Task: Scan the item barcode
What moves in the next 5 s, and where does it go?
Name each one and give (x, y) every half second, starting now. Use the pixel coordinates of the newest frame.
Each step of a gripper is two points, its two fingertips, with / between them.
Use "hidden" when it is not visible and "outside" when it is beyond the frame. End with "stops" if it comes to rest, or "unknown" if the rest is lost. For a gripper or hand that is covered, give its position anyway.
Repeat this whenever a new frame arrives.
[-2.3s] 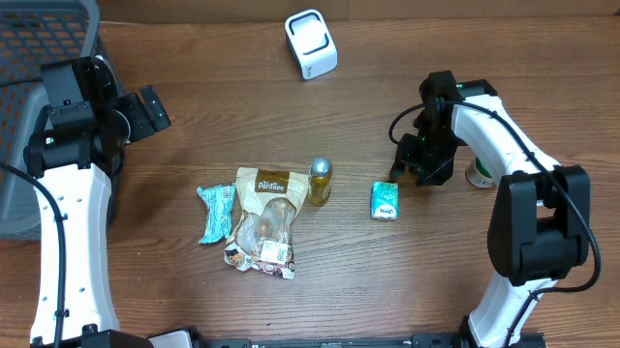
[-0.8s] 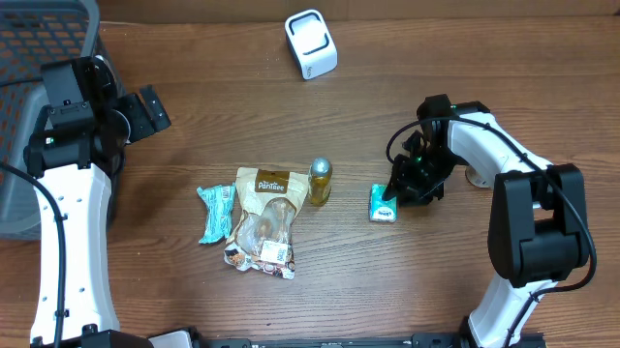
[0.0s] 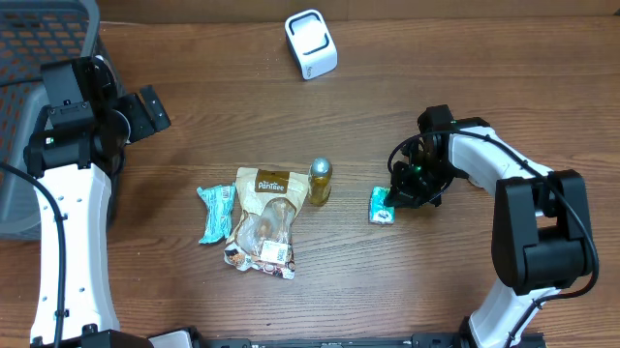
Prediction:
small teal tissue pack: (382, 205) (382, 205) (382, 205) (382, 205) (382, 205) (386, 186) (390, 165) (390, 160) (398, 136) (393, 98) (364, 57)
robot's right gripper: (390, 205)/(390, 205) (390, 205)/(390, 205) (388, 205)/(395, 208) (388, 205)/(393, 207) (389, 205)/(392, 206) (393, 184)/(393, 184) (400, 166)/(400, 166) (400, 162)/(400, 162) (410, 139)/(410, 139) (412, 100)/(412, 100) (365, 49)/(365, 49)

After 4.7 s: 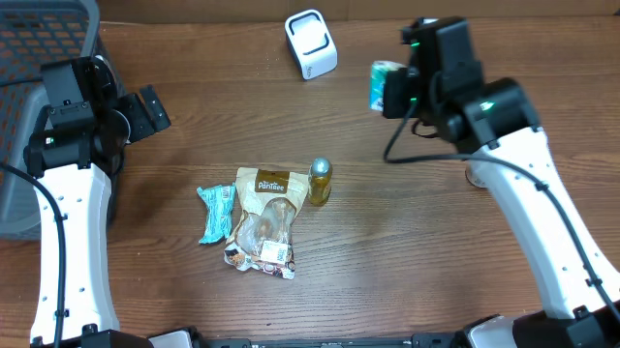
small teal tissue pack: (386, 86) (350, 37) (328, 12) (324, 22) (349, 68) (381, 123) (412, 178) (420, 192) (426, 192) stops
robot's right gripper: (392, 85)/(393, 85) (344, 28)/(344, 28) (319, 11)/(319, 11) (325, 27)/(325, 27) (349, 39)/(349, 39) (411, 135)/(411, 135) (424, 179)/(424, 179) (427, 186)/(427, 186) (414, 184)/(447, 188) (405, 179)/(452, 186) (375, 168)/(418, 179)

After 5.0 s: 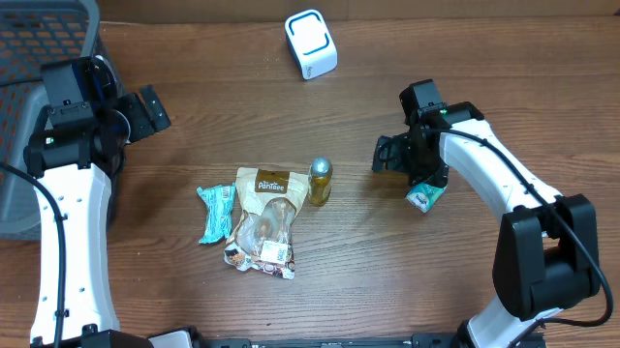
robot's right gripper: (375, 168)/(418, 179) (350, 163)/(382, 172) (340, 144)/(369, 151) (326, 135)/(357, 141) (314, 153)/(347, 158) (310, 158)/(344, 162) (313, 162)/(347, 168) (310, 169)/(350, 179) (307, 165)/(349, 177) (302, 163)/(349, 176) (299, 160)/(345, 173)

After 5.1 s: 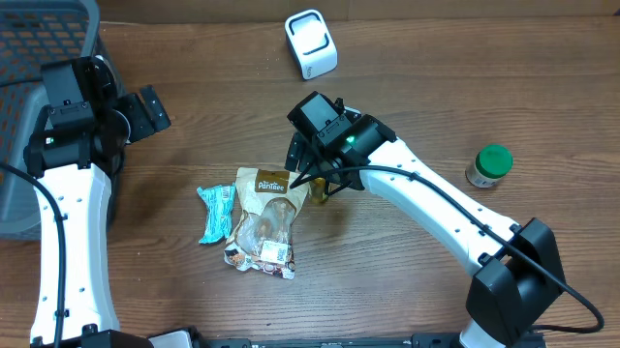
robot's right gripper: (299, 160)/(346, 173) (297, 156)/(343, 170) (298, 158)/(340, 171) (312, 172)/(339, 179) (319, 178)/(336, 177) (311, 180)/(343, 177) (312, 178)/(338, 176) (313, 179)/(338, 178) (310, 176)/(334, 175) (312, 176)/(332, 175) (315, 177)/(330, 176)

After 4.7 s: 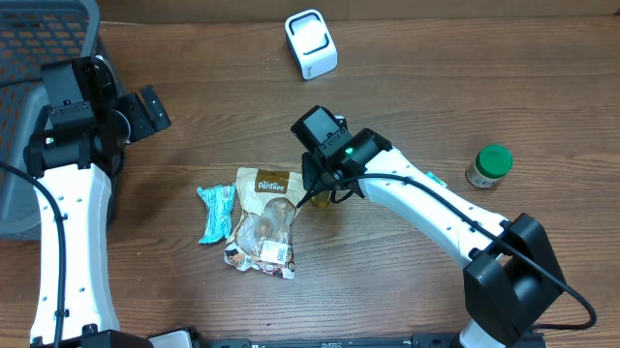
yellow bottle with silver cap: (322, 184) (319, 187) (347, 175) (357, 165) (349, 177) (348, 179) (352, 177) (352, 177) (362, 107) (351, 48) hidden
robot's right gripper: (312, 176)/(332, 175) (317, 177)/(329, 176) (349, 153)/(362, 155) (367, 158)/(374, 157) (363, 163)/(368, 162) (363, 165)/(367, 163) (365, 163)/(371, 162) (352, 164)/(363, 161) (366, 96)/(380, 93) (347, 50)/(362, 42) (319, 32)/(329, 21)

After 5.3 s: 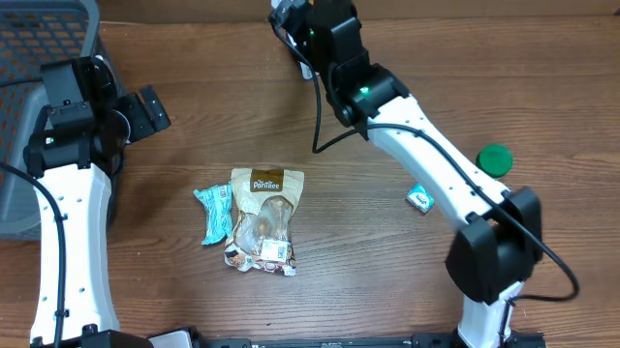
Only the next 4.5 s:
small teal tissue pack: (426, 192) (426, 192) (426, 192) (426, 192) (426, 192) (426, 192) (428, 188) (430, 181) stops
yellow bottle with silver cap: hidden (302, 8) (321, 12) (332, 21) (415, 88) (442, 148) (438, 160) (433, 151) (422, 140) (426, 144)
robot's right gripper: (309, 16)/(318, 5) (296, 13)/(302, 3) (315, 17)/(321, 8) (330, 31)/(340, 23) (415, 84)/(429, 81) (441, 133)/(454, 135) (437, 153)/(450, 155) (440, 142)/(452, 144) (423, 128)/(435, 130) (430, 131)/(442, 133)

